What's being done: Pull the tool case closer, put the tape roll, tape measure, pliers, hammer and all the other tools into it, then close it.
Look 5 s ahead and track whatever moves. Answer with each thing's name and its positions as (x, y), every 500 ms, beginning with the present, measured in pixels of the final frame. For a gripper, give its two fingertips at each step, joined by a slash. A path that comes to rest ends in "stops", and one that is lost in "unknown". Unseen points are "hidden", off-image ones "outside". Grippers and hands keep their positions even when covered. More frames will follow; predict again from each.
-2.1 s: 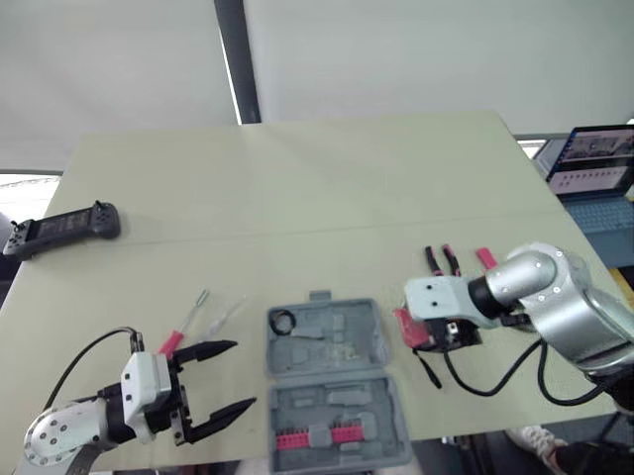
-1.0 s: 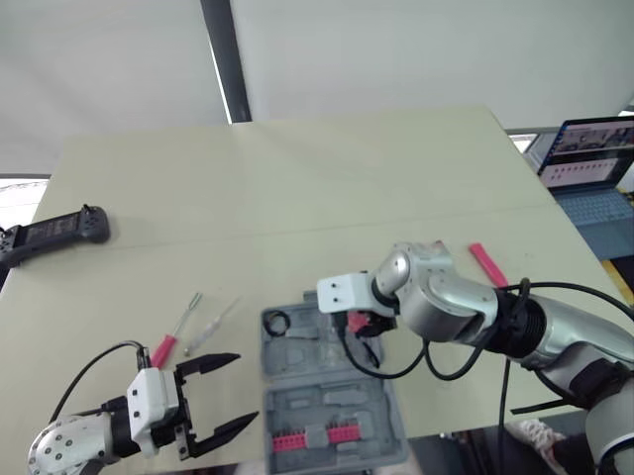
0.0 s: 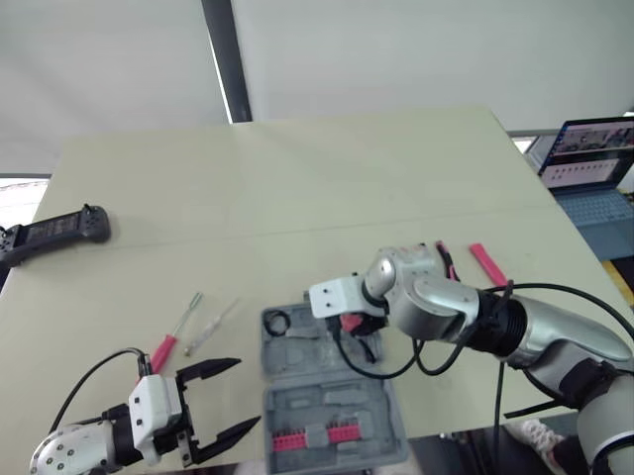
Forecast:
left gripper: (243, 360)/(262, 416) (245, 359)/(265, 416) (248, 356)/(268, 412) (250, 354)/(269, 410) (249, 356)/(268, 412) (247, 357)/(266, 414) (245, 358)/(265, 414) (244, 358)/(264, 414) (243, 358)/(263, 414) (237, 343)/(261, 391) (222, 366)/(245, 411)
right gripper: (352, 306)/(351, 334) (347, 300)/(348, 337) (347, 304)/(350, 331) (351, 306)/(355, 328) (352, 302)/(354, 323) (351, 301)/(352, 321) (351, 303)/(352, 323) (351, 305)/(351, 324) (351, 307)/(351, 327) (381, 295)/(380, 315) (445, 366)/(436, 412)

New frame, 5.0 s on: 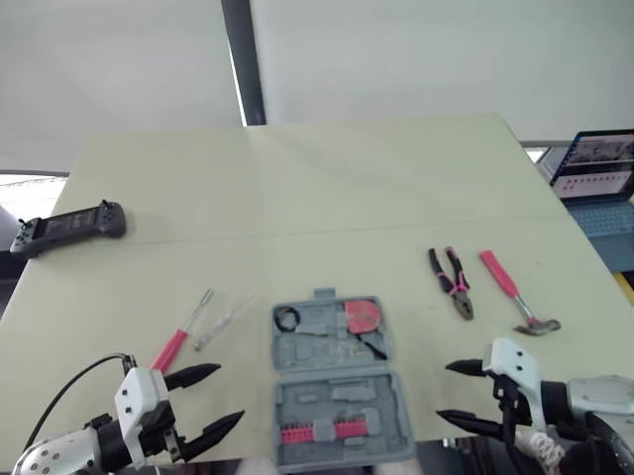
pink and black pliers: (453, 282) (455, 283) (457, 283) (453, 282) (451, 281) (450, 281) (449, 280) (446, 287) (438, 307) (375, 328) (323, 341)
left gripper: (222, 366)/(245, 411) (205, 377)/(232, 422) (201, 370)/(230, 416) (232, 361)/(254, 417) (249, 358)/(267, 420) (248, 358)/(266, 420) (249, 354)/(267, 415) (248, 346)/(266, 404) (243, 333)/(262, 386) (215, 349)/(234, 404) (195, 365)/(214, 423)
right gripper: (445, 366)/(436, 412) (456, 366)/(446, 411) (465, 362)/(452, 406) (468, 321)/(452, 342) (466, 294)/(449, 302) (461, 292)/(445, 299) (459, 293)/(448, 299) (458, 301)/(451, 307) (459, 320)/(452, 328) (401, 330)/(398, 340) (351, 337)/(349, 347)

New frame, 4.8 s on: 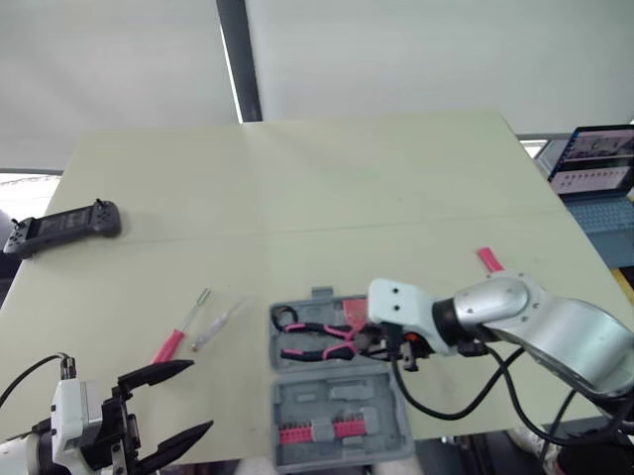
pink and black pliers: (328, 341) (315, 341) (314, 344) (312, 346) (311, 348) (312, 350) (312, 351) stops
left gripper: (195, 362)/(213, 421) (194, 368)/(215, 427) (196, 369)/(217, 428) (197, 370)/(219, 429) (199, 370)/(222, 430) (200, 371)/(223, 430) (205, 369)/(228, 428) (209, 366)/(232, 425) (211, 363)/(233, 422) stops
right gripper: (359, 335)/(357, 345) (340, 338)/(338, 348) (339, 340)/(337, 350) (338, 342)/(336, 351) (336, 343)/(335, 352) (335, 343)/(334, 362) (323, 341)/(323, 357) (315, 339)/(315, 348) stops

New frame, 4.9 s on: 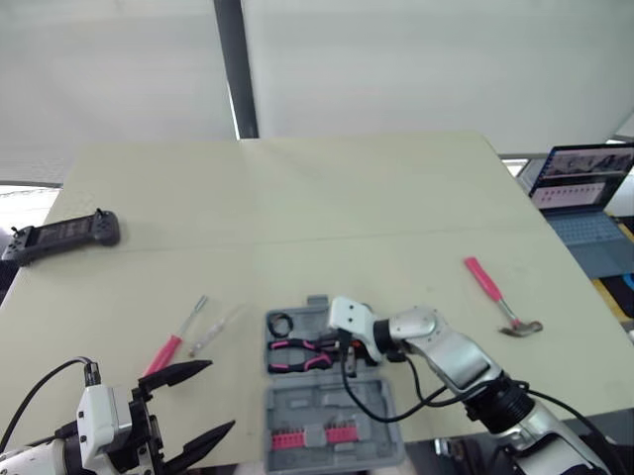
pink tape measure: (356, 321) (356, 323) (358, 319) (361, 317) (363, 318) (363, 318) (364, 317) (366, 317) stops
pink and black pliers: (310, 355) (310, 357) (313, 353) (316, 349) (318, 349) (318, 349) (319, 349) stops
grey tool case: (330, 386) (330, 387) (333, 384) (335, 382) (337, 381) stops
left gripper: (213, 362)/(236, 421) (214, 362)/(236, 421) (211, 358)/(235, 410) (200, 363)/(226, 408) (177, 388)/(204, 435) (196, 389)/(213, 420) (229, 382)/(230, 386) (245, 378)/(246, 382) (260, 371)/(261, 376) (273, 362)/(274, 367) (282, 366)/(283, 370)
right gripper: (313, 342)/(314, 348) (313, 344)/(314, 349) (375, 341)/(375, 345) (433, 341)/(428, 354) (460, 358)/(443, 394) (449, 367)/(439, 392) (424, 367)/(424, 371) (414, 364)/(414, 368) (407, 368)/(407, 372) (402, 373)/(402, 377) (391, 366)/(391, 370)

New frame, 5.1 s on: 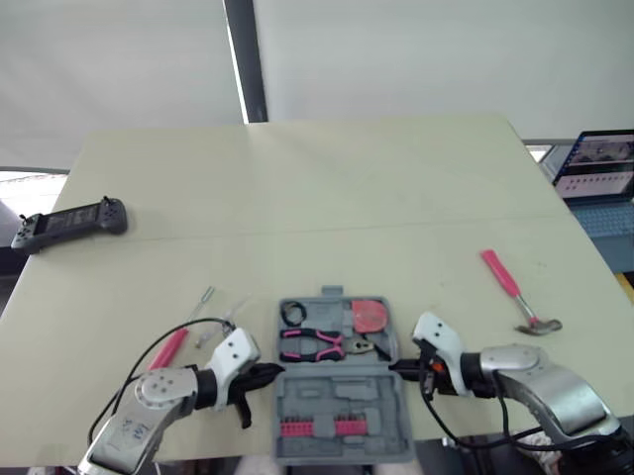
pink tape measure: (369, 316) (369, 309) (368, 302) (367, 295) (364, 292) (362, 289) stops
pink and black pliers: (323, 345) (323, 338) (323, 331) (322, 323) (321, 319) (320, 318) stops
grey tool case: (341, 378) (341, 369) (341, 361) (339, 352) (337, 348) (336, 346) stops
left gripper: (283, 367)/(284, 370) (285, 359)/(286, 362) (287, 352)/(287, 355) (287, 344)/(287, 347) (285, 339)/(285, 342) (284, 338)/(284, 341) (283, 336)/(283, 339) (281, 333)/(281, 336) (273, 330)/(273, 333) (242, 334)/(248, 344) (170, 381)/(204, 418)
right gripper: (389, 365)/(389, 369) (388, 357)/(388, 360) (387, 348)/(387, 351) (385, 341)/(385, 344) (383, 336)/(383, 339) (381, 332)/(381, 335) (379, 329)/(379, 332) (377, 328)/(377, 331) (391, 332)/(391, 335) (425, 346)/(423, 355) (459, 374)/(446, 413)

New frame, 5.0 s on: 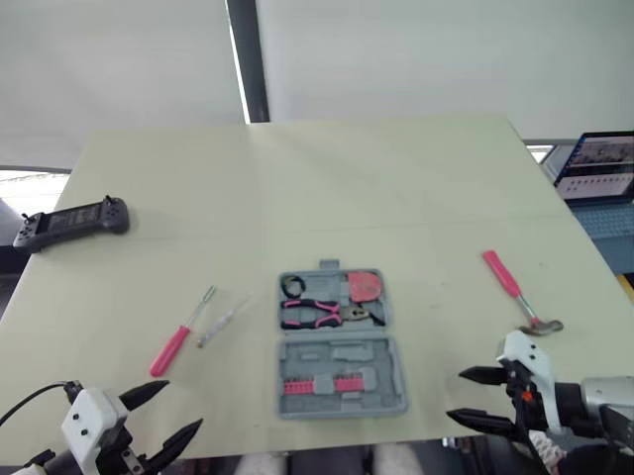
clear tester screwdriver: (223, 322) (223, 322) (223, 322) (221, 323) (219, 324) (218, 325) (218, 325) (224, 327) (250, 328) (283, 326) (304, 329)
left gripper: (170, 381)/(204, 418) (174, 389)/(205, 429) (178, 397)/(206, 441) (188, 366)/(215, 406) (197, 335)/(223, 370) (208, 312)/(233, 342) (219, 315)/(239, 339) (225, 322)/(235, 332) (244, 324)/(250, 330) (271, 322)/(276, 330) (295, 326)/(299, 334)
right gripper: (459, 374)/(446, 413) (455, 363)/(445, 408) (452, 352)/(445, 404) (449, 347)/(441, 398) (445, 342)/(436, 393) (445, 338)/(435, 389) (453, 337)/(441, 387) (456, 336)/(443, 386) (456, 334)/(443, 384) (456, 332)/(443, 381) (459, 337)/(446, 386)

